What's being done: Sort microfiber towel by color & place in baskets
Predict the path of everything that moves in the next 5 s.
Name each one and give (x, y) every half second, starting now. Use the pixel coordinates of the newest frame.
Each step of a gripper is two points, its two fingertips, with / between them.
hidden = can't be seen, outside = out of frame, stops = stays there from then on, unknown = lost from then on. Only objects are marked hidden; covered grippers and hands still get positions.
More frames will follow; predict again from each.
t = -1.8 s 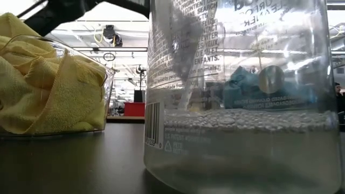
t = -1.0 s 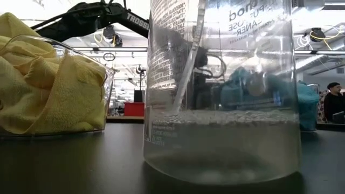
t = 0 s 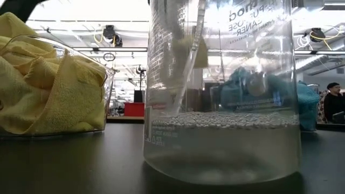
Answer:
yellow microfiber towel: (191, 53) (144, 23) (86, 2) (43, 10) (32, 25) (34, 46) (31, 66) (32, 59) (33, 50) (33, 42) (33, 42)
robot's left gripper: (180, 39)/(180, 39) outside outside outside outside (12, 60)/(11, 59) (10, 101)/(8, 101) (24, 95)/(4, 88) (35, 54)/(6, 36) (64, 27)/(46, 13) (83, 4)/outside

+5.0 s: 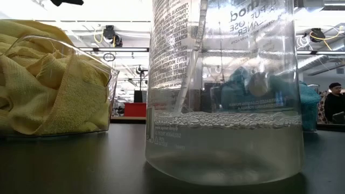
robot's left gripper: (83, 4)/outside (83, 11)/outside (85, 26)/(84, 14) (87, 38)/(87, 26) (90, 46)/(90, 34) (90, 37)/(84, 25) (88, 49)/(79, 37) stops
robot's right gripper: outside outside (285, 6)/(282, 19) (274, 34)/(272, 44) (271, 46)/(269, 54) stops

